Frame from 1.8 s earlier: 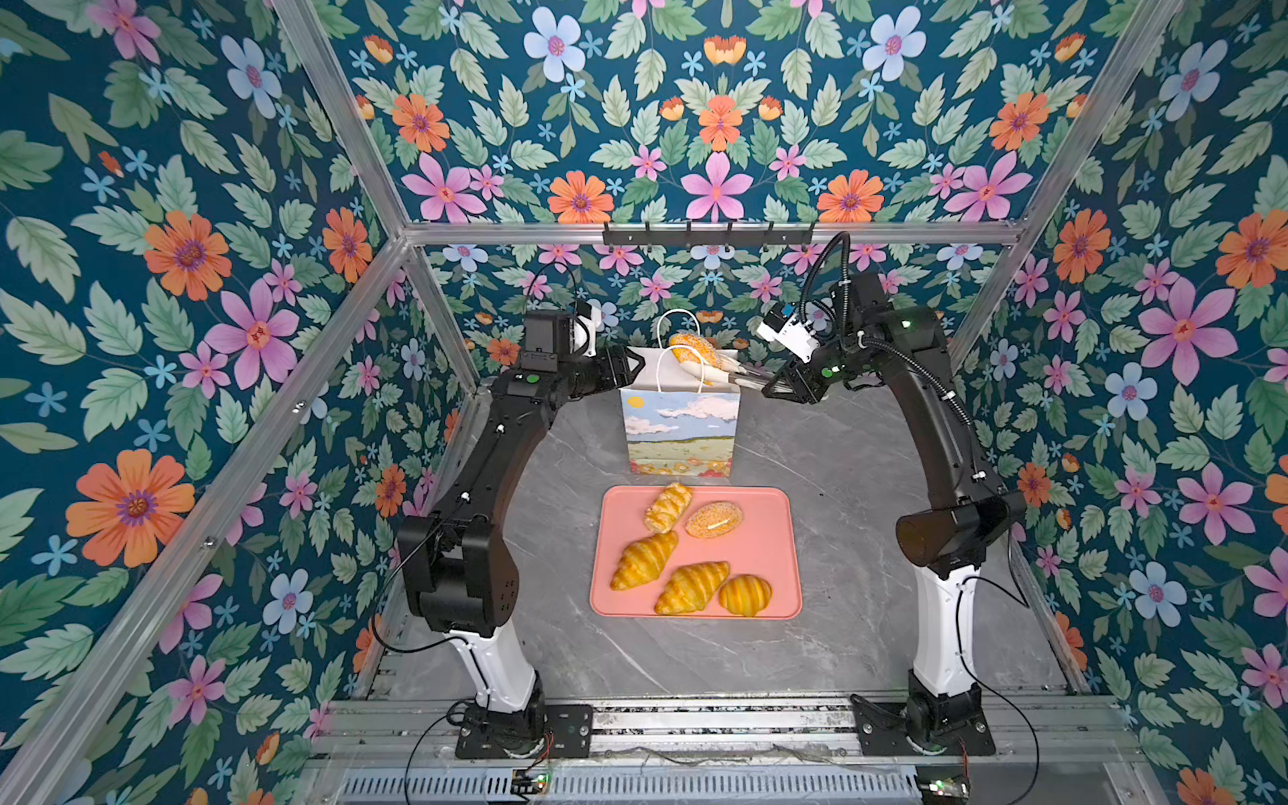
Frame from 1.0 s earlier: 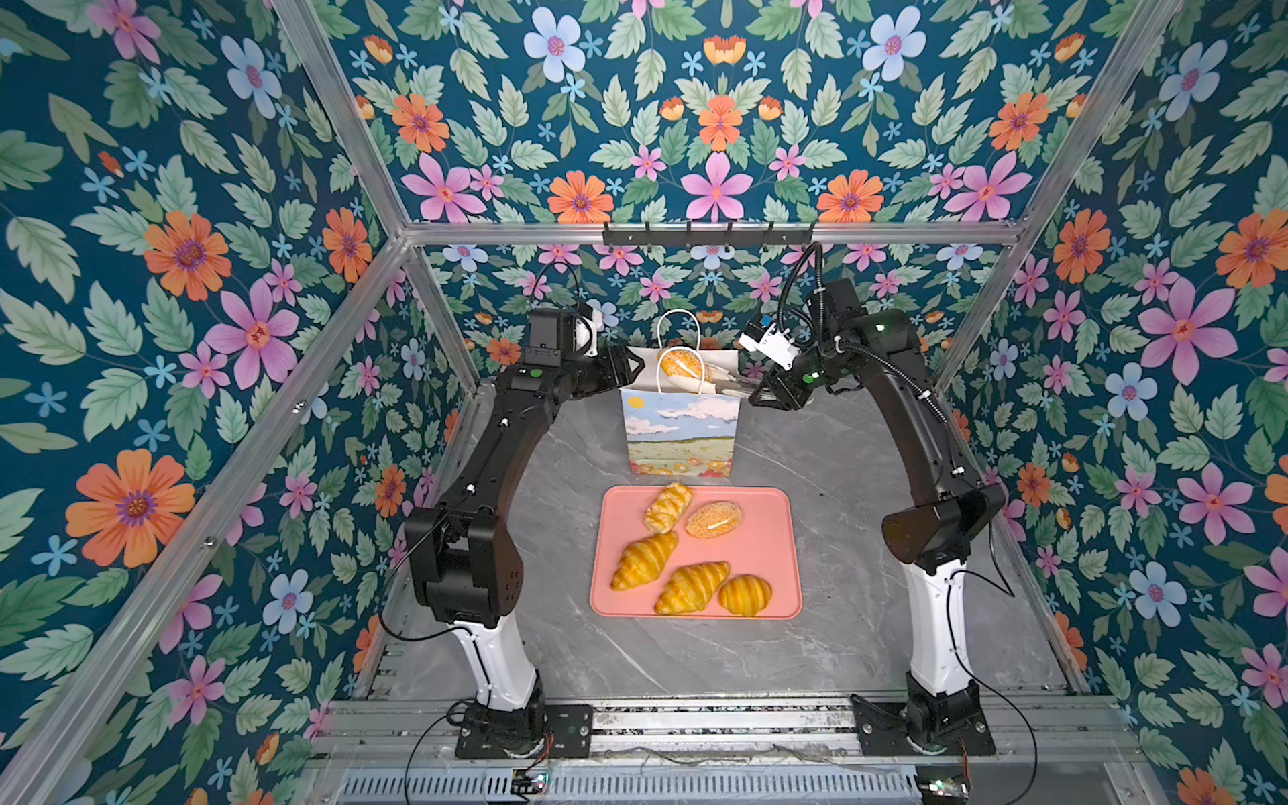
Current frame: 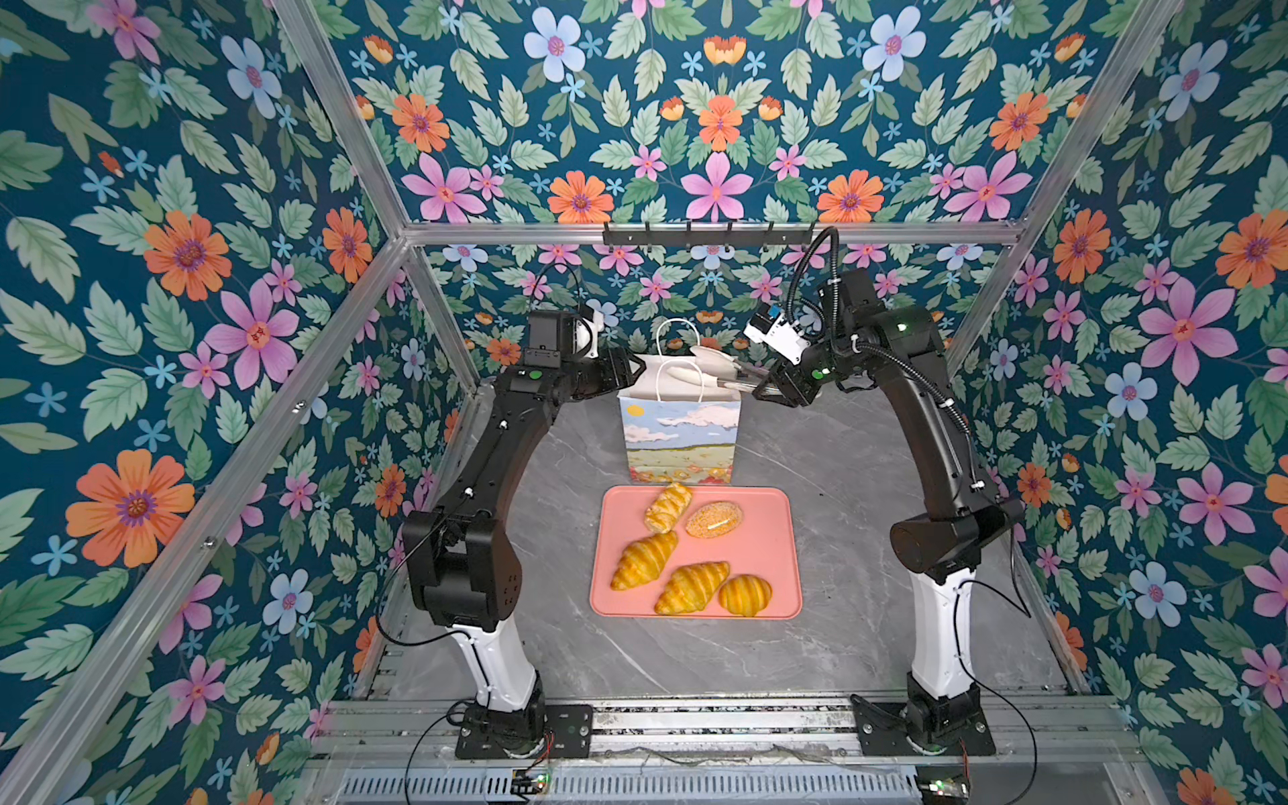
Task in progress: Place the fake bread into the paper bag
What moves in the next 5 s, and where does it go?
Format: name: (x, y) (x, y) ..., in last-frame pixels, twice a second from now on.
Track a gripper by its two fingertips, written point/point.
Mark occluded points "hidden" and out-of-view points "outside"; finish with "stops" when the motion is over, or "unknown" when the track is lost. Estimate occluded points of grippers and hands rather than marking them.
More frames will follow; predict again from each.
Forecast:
left gripper: (646, 362)/(646, 368) (641, 361)/(641, 367) (617, 377)/(617, 384) (609, 415)/(609, 423) (615, 448)/(615, 456) stops
right gripper: (666, 370)/(692, 348) (673, 357)/(701, 333) (686, 420)/(712, 394) (698, 517)/(724, 491) (716, 581)/(739, 547) (734, 594)/(751, 552) (737, 603)/(753, 559) (735, 612)/(749, 566) stops

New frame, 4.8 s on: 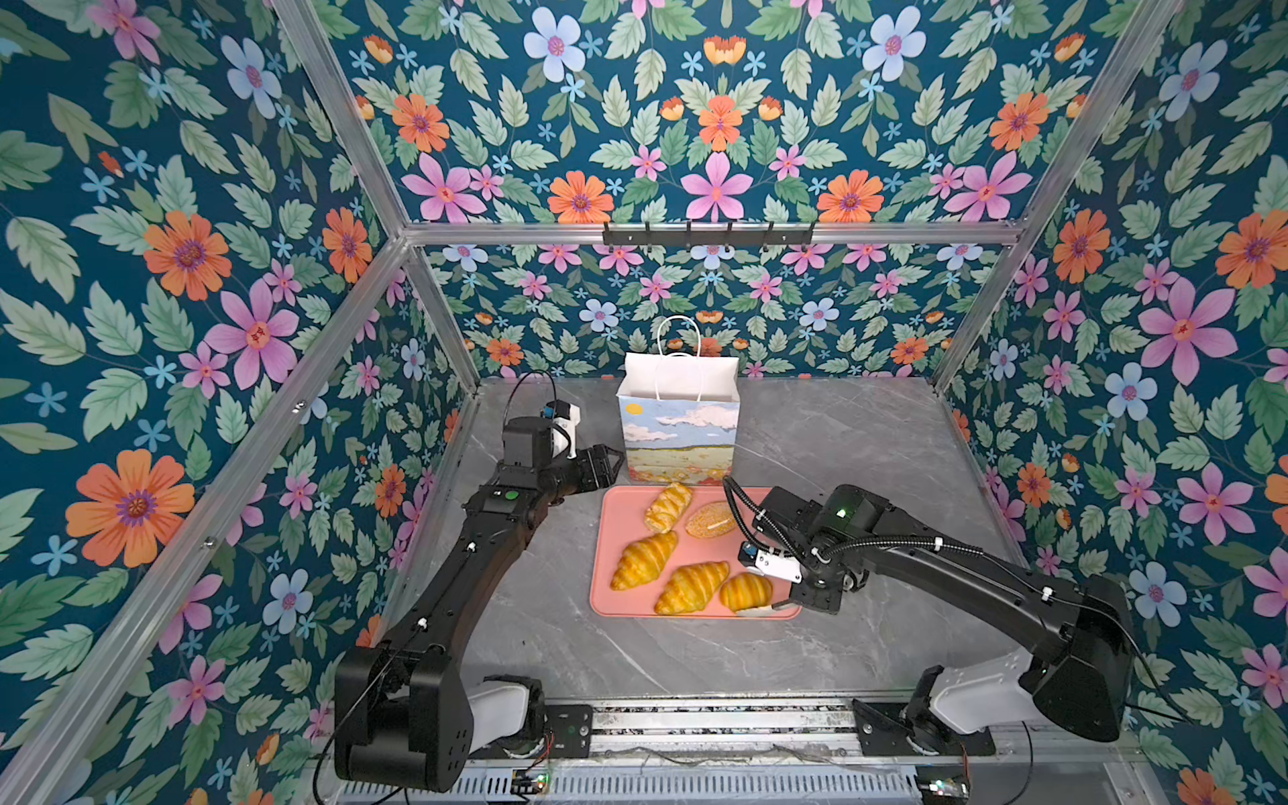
small round croissant: (745, 592) (742, 583) (746, 551) (765, 471) (761, 398) (742, 380) (721, 375) (702, 371) (696, 376) hidden hidden
right gripper: (737, 612)/(747, 572) (732, 600)/(742, 568) (734, 567)/(744, 539) (749, 483)/(763, 462) (743, 409)/(760, 392) (725, 391)/(743, 375) (706, 386)/(722, 370) (688, 383)/(704, 367) (681, 388)/(698, 372) (674, 390)/(695, 364) (678, 405)/(697, 374)

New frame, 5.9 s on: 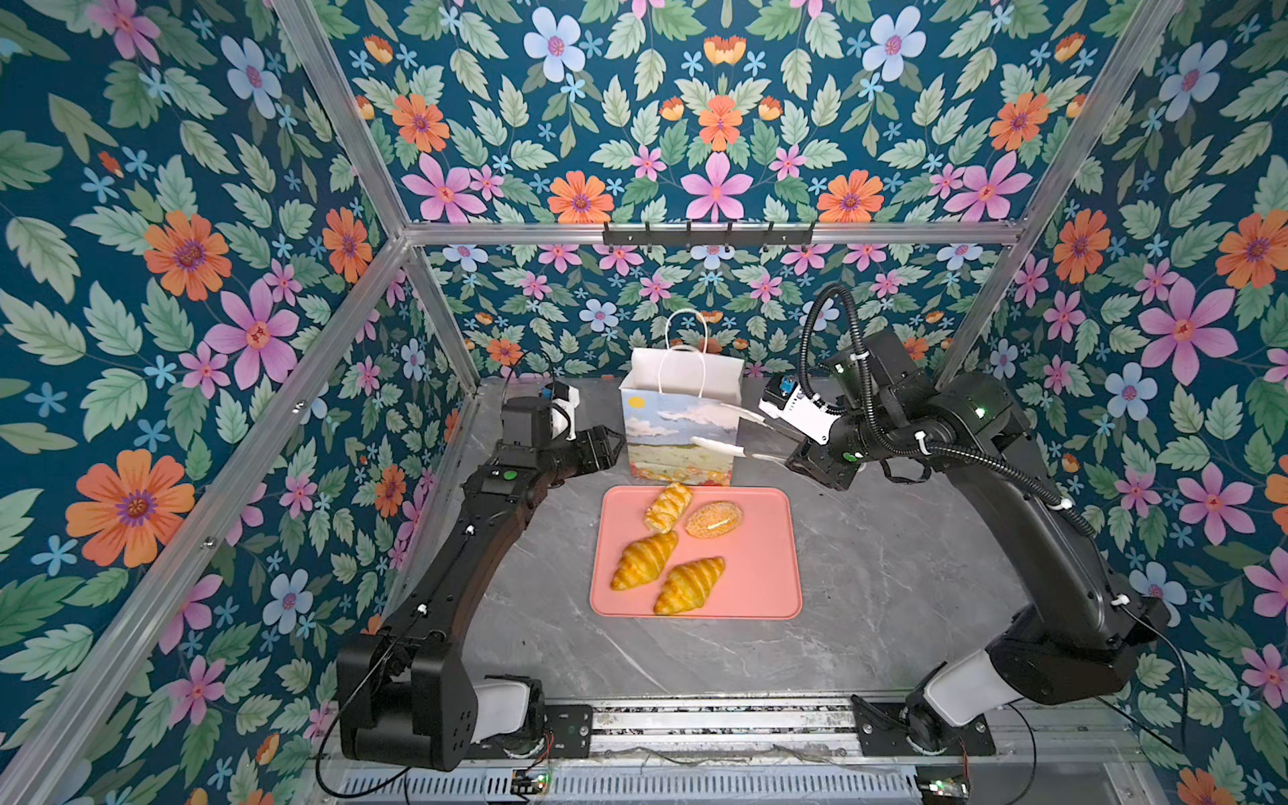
right gripper: (692, 439)/(704, 400) (694, 446)/(710, 406) (699, 506)/(716, 471) (702, 537)/(716, 500) (706, 540)/(712, 500) (707, 538)/(707, 500) stops

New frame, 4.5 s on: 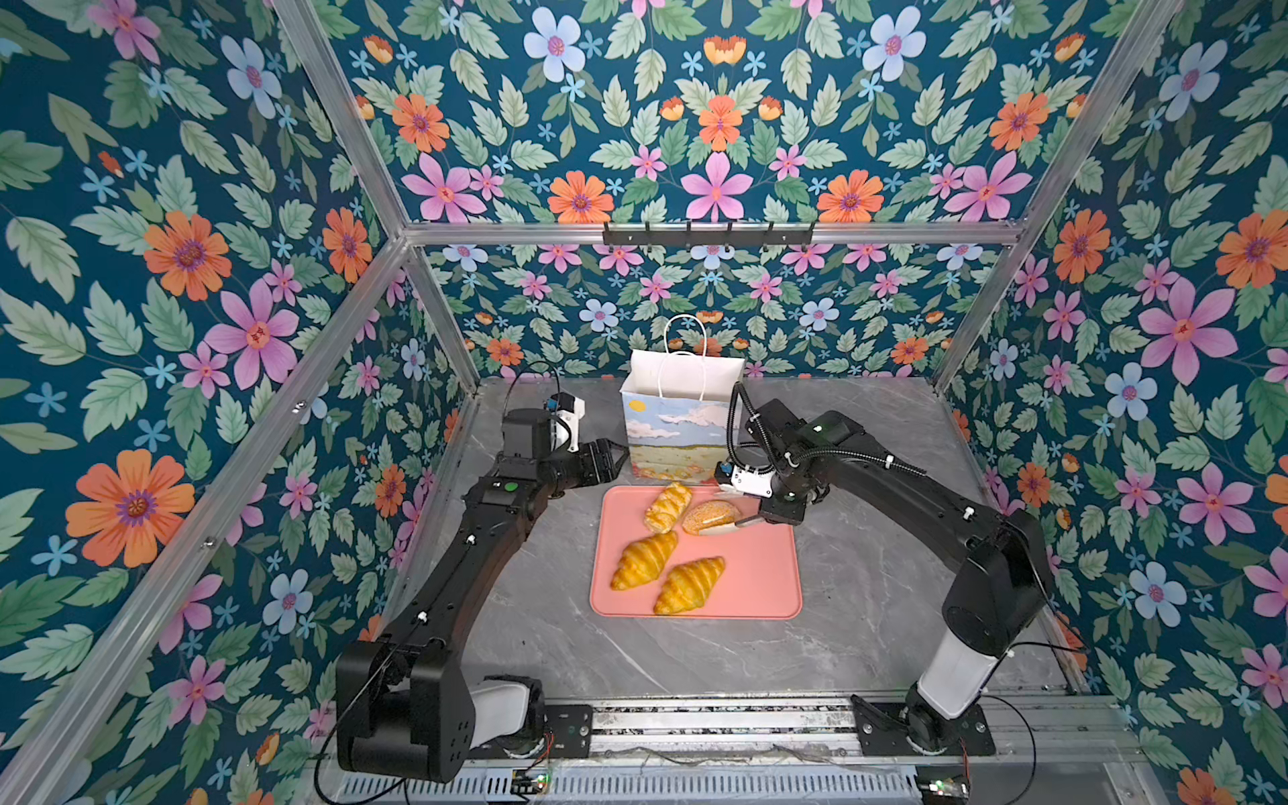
oval bread roll: (710, 515) (712, 519) (714, 514) (716, 509) (742, 480) (774, 439) (778, 382) (745, 348) (728, 356) (711, 364) (698, 372)
left gripper: (628, 449)/(628, 457) (628, 451)/(628, 459) (627, 445)/(627, 454) (626, 440)/(626, 448) (628, 408)/(628, 416) (630, 372)/(630, 380) (633, 360)/(633, 368) stops
right gripper: (698, 531)/(698, 505) (702, 537)/(700, 507) (704, 529)/(707, 504) (706, 521)/(713, 500) (729, 491)/(741, 473) (755, 449)/(774, 432) (758, 391)/(778, 374) (727, 356)/(747, 340) (711, 365)/(730, 349) (694, 373)/(713, 359) (681, 381)/(700, 366)

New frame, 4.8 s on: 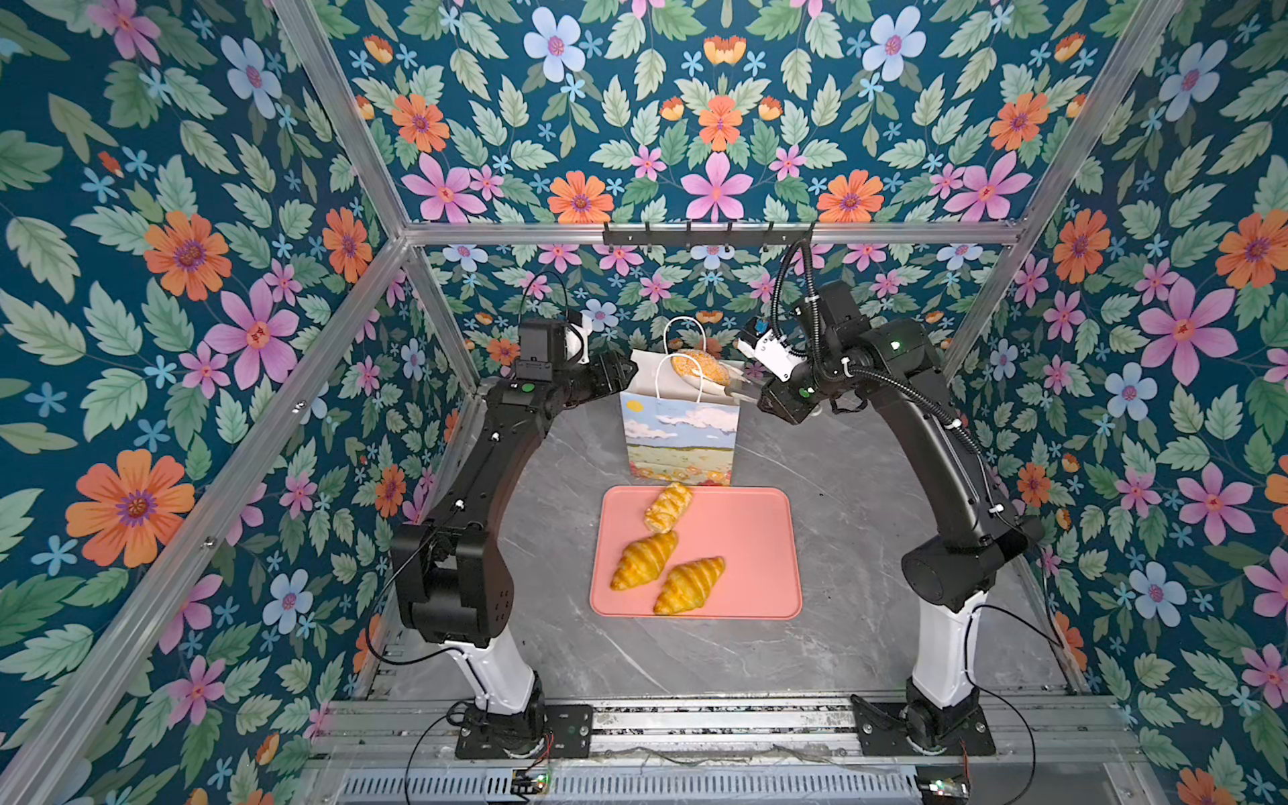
left gripper: (638, 364)/(638, 370) (640, 364)/(640, 370) (640, 366)/(640, 372) (638, 360)/(638, 366) (627, 397)/(627, 405) (620, 444)/(620, 452) (622, 448)/(622, 456) (627, 450)/(627, 457) stops
right gripper: (684, 378)/(702, 364) (676, 384)/(696, 368) (680, 374)/(712, 348) (706, 360)/(743, 332) (708, 448)/(739, 415) (683, 538)/(710, 502) (689, 579)/(709, 535) (700, 596)/(710, 545) (703, 603)/(706, 550) (701, 605)/(701, 551) (695, 605)/(691, 555)

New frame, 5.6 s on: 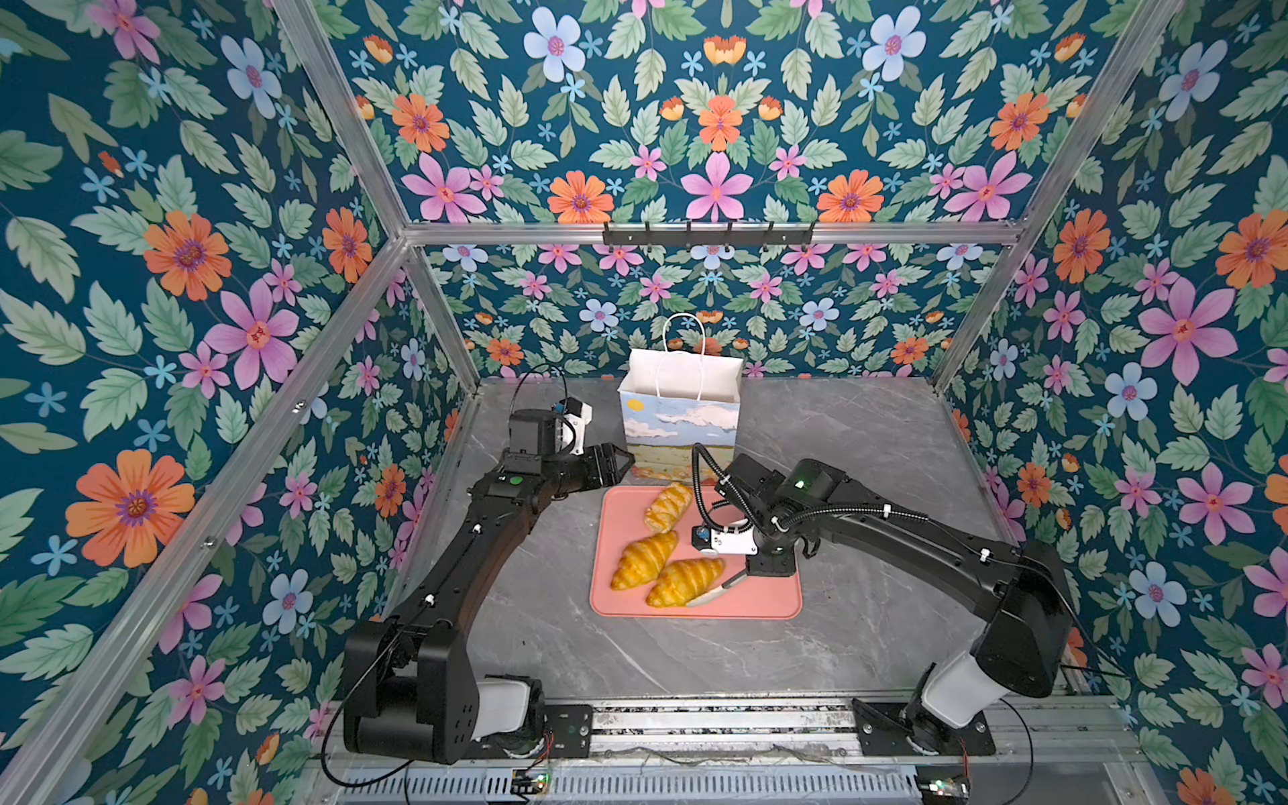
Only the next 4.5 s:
long golden croissant: (686, 582) (686, 581) (686, 580) (700, 557) (728, 509) (759, 443) (769, 391) (738, 361) (710, 351) (692, 342)
left gripper: (634, 455)/(634, 461) (635, 456)/(635, 462) (636, 457)/(636, 463) (634, 431)/(634, 438) (630, 388)/(630, 396) (633, 369)/(633, 377) (640, 366)/(640, 375) stops
right gripper: (686, 604)/(678, 559) (681, 603)/(674, 563) (676, 602)/(670, 568) (691, 575)/(690, 546) (717, 523)/(724, 500) (741, 457)/(756, 437) (747, 403)/(765, 385) (722, 372)/(740, 356) (696, 363)/(714, 347) (679, 354)/(697, 338)

